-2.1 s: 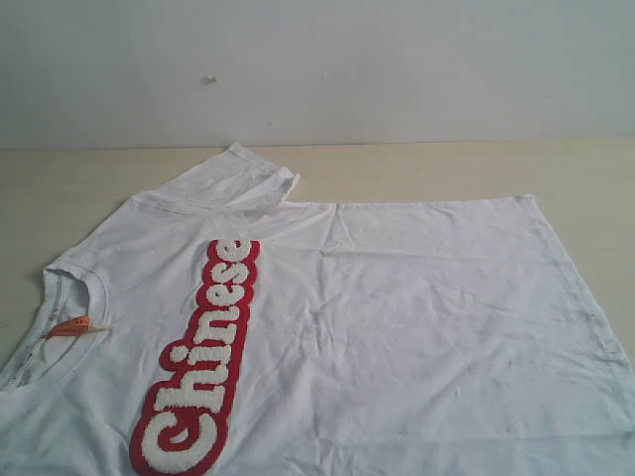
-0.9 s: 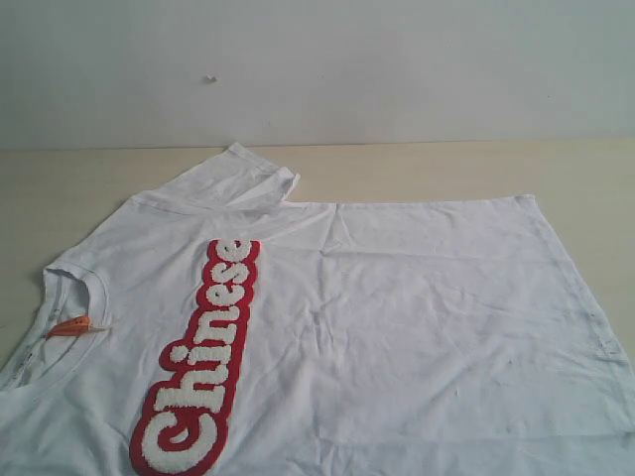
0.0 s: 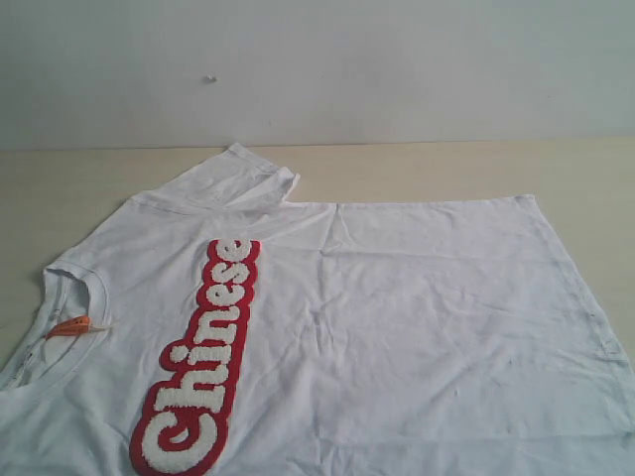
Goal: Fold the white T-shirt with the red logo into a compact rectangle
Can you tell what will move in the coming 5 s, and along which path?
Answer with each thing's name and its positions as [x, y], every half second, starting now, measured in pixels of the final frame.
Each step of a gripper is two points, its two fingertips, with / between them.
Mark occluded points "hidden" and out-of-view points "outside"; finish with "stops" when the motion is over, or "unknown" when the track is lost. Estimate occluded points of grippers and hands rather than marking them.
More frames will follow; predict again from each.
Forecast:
robot's left gripper: outside outside outside outside outside outside outside [4, 241]/[4, 242] [40, 281]/[40, 282] [51, 287]/[51, 288] [67, 315]/[67, 316]
robot's right gripper: outside outside outside outside outside outside outside outside [613, 342]/[613, 341] [553, 312]/[553, 311] [521, 300]/[521, 300]

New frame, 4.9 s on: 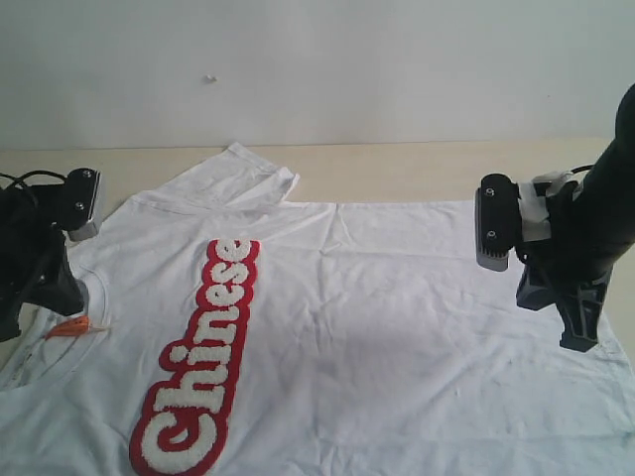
robot's left gripper: [76, 307]/[76, 308] [49, 303]/[34, 338] [62, 278]/[39, 343] [63, 280]/[40, 345] [72, 280]/[53, 343] [74, 279]/[55, 343] [76, 279]/[58, 342] [74, 287]/[61, 333] [71, 312]/[52, 369] [67, 331]/[47, 378] [60, 329]/[59, 332]
robot's right gripper: [524, 303]/[524, 302] [511, 292]/[511, 291] [515, 307]/[515, 304] [563, 353]/[545, 299] [578, 347]/[563, 309] [594, 367]/[576, 320] [605, 375]/[585, 332] [596, 362]/[595, 359] [596, 362]/[595, 359] [595, 360]/[594, 357] [592, 346]/[591, 344]

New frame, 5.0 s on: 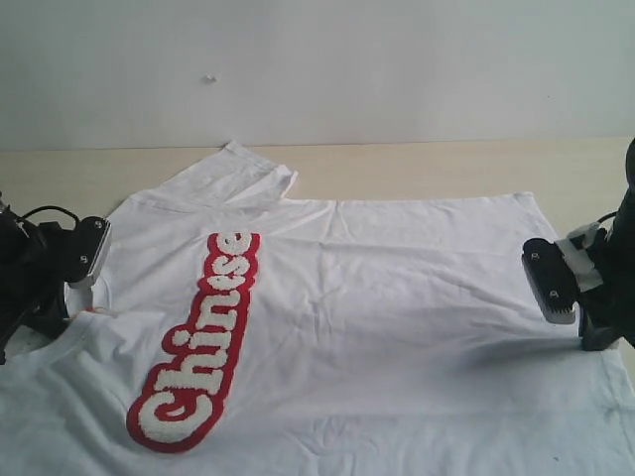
white T-shirt with red logo: [316, 335] [285, 286] [279, 252] [286, 239] [291, 241] [296, 255] [295, 289] [262, 318] [259, 313] stops
robot's left gripper: [60, 329]/[59, 332] [8, 195]/[8, 198] outside outside outside outside outside [1, 192]/[1, 195] [63, 174]/[77, 192] [33, 162]/[67, 190] outside/[28, 174]
robot's right gripper: [592, 346]/[591, 344] [625, 207]/[624, 205] outside outside outside outside outside [553, 199]/[553, 197] [519, 195]/[520, 193] [505, 215]/[532, 170] [536, 291]/[532, 252]

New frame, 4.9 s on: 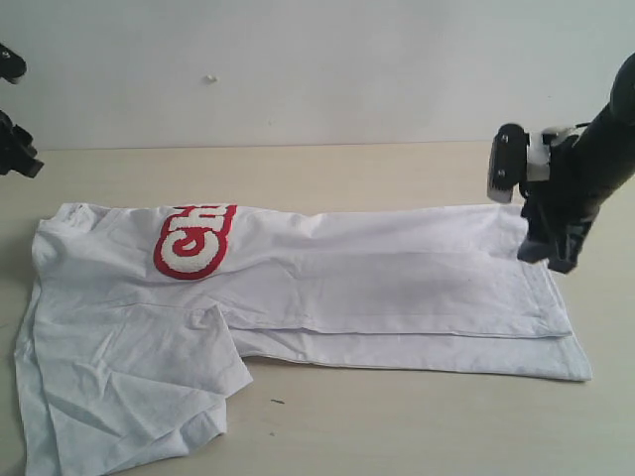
white T-shirt with red logo: [256, 313] [256, 313] [256, 313] [256, 313] [256, 313] [256, 313] [256, 313] [256, 313] [256, 313] [261, 317] [267, 321]
robot's left gripper: outside/[33, 159] [4, 210]/[35, 222] [65, 233]/[85, 241] [83, 234]/[102, 244] [83, 233]/[102, 243] [87, 233]/[107, 242] stops
robot's right gripper: [526, 261]/[529, 221] [519, 324]/[524, 294] [544, 316]/[545, 291] [503, 335]/[510, 315] [500, 330]/[516, 316] [522, 277]/[532, 244] [499, 280]/[515, 251] [503, 326]/[509, 297] [493, 344]/[495, 312] [496, 332]/[497, 330] [496, 304]/[496, 302]

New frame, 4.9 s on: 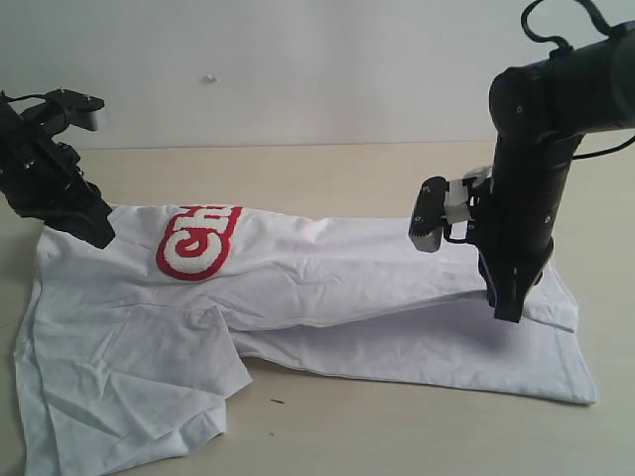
white T-shirt with red logo: [263, 319] [285, 328] [303, 334] [306, 333] [316, 325] [304, 319] [287, 310] [273, 302] stops
robot's left gripper: [89, 232]/[108, 241] [89, 232]/[108, 241] [89, 232]/[108, 241] [91, 238]/[110, 248] [112, 305]/[128, 317] [70, 305]/[91, 315] [21, 290]/[56, 308] [45, 363]/[88, 361] [55, 438]/[106, 417] [63, 447]/[114, 415] [123, 453]/[147, 435]
robot's right gripper: [500, 304]/[500, 302] [529, 332]/[529, 330] [561, 403]/[550, 360] [574, 351]/[574, 351] [594, 334]/[594, 334] [586, 329]/[586, 329] [525, 287]/[526, 286] [500, 288]/[500, 288] [489, 267]/[489, 267] stops

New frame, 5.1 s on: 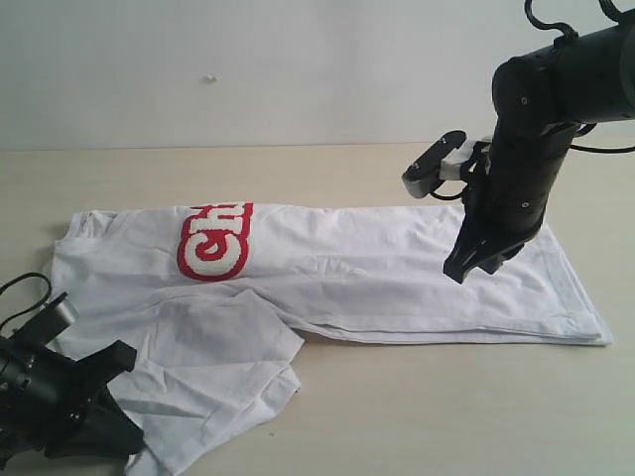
white T-shirt with red logo: [276, 304] [290, 297] [323, 276] [327, 267] [327, 267] [327, 267] [327, 266] [326, 265] [323, 268] [318, 274] [317, 276]
robot's left gripper: [134, 446]/[137, 444] [159, 414]/[161, 413] [179, 225]/[180, 224] [148, 235]/[178, 196] [152, 227]/[154, 223] [154, 258]/[154, 257] [194, 242]/[194, 241] [191, 194]/[192, 194] [188, 209]/[204, 206] [207, 285]/[224, 284] [145, 192]/[172, 194]
robot's right gripper: [486, 266]/[486, 266] [484, 267]/[485, 266] [479, 269]/[479, 268] [474, 271]/[474, 270] [470, 270]/[471, 270] stops

